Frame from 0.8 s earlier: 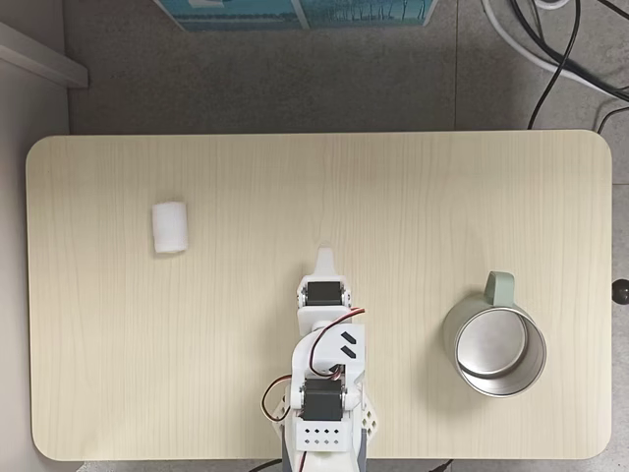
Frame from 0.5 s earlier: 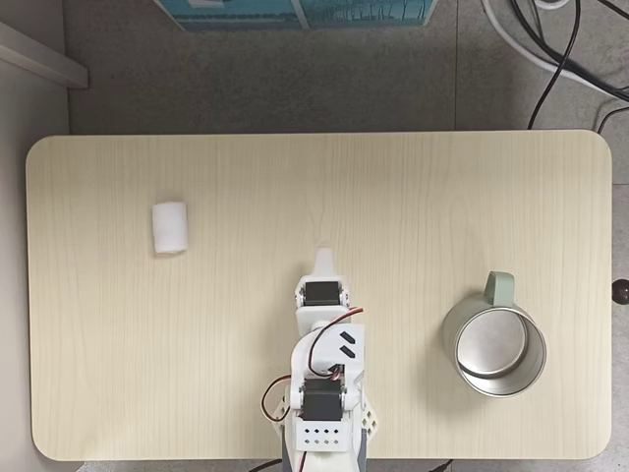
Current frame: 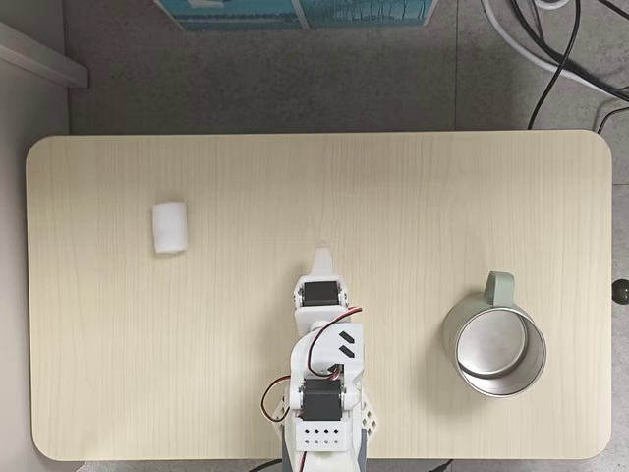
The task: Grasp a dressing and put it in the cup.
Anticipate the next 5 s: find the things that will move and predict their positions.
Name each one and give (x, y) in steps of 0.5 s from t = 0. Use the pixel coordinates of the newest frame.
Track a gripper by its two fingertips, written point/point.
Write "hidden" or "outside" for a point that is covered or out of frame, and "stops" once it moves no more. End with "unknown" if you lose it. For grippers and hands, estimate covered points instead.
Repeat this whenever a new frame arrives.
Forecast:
white gauze roll: (170, 227) (170, 227) (170, 227) hidden hidden hidden hidden (162, 228) (249, 231) (357, 235) (455, 251)
white robot gripper: (322, 247)/(322, 242) (325, 248)/(327, 243) (306, 235)/(311, 236) (229, 236)/(251, 233) (171, 240)/(208, 230) (158, 237)/(196, 227) (154, 236)/(187, 228) (150, 236)/(178, 228) (241, 232)/(258, 231) (356, 227)/(360, 234) (461, 234)/(453, 247)

